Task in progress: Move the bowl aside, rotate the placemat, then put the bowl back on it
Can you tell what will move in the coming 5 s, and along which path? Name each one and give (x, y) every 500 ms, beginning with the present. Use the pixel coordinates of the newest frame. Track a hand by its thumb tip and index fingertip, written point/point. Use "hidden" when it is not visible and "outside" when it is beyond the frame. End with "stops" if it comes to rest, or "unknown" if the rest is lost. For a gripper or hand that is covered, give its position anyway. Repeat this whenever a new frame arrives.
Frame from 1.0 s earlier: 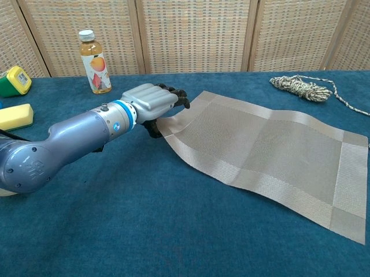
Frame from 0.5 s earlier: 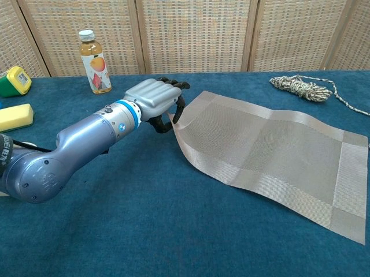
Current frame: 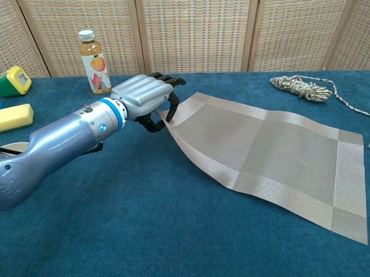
beige woven placemat: (271, 156) (256, 173) (242, 184) (229, 194) (222, 199) stops
cream bowl: (13, 168) (13, 168) (13, 168) (13, 168) (13, 168) (13, 168) (13, 168) (13, 168) (15, 167) (23, 162) (47, 132)
five-fingered robot hand: (164, 123)/(168, 121) (145, 154)/(149, 153) (128, 186)/(132, 185) (106, 218)/(136, 197) (56, 226)/(121, 166) (0, 202)/(40, 136) outside outside (0, 190)/(0, 179) (2, 186)/(3, 179) (32, 158)/(32, 151)

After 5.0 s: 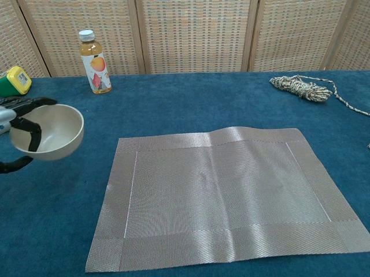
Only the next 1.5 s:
cream bowl: (47, 132) (142, 126) (203, 152) (206, 162)
five-fingered robot hand: (32, 158)/(32, 151) (122, 148)/(124, 142) (179, 173)/(188, 159) (178, 189)/(208, 147)

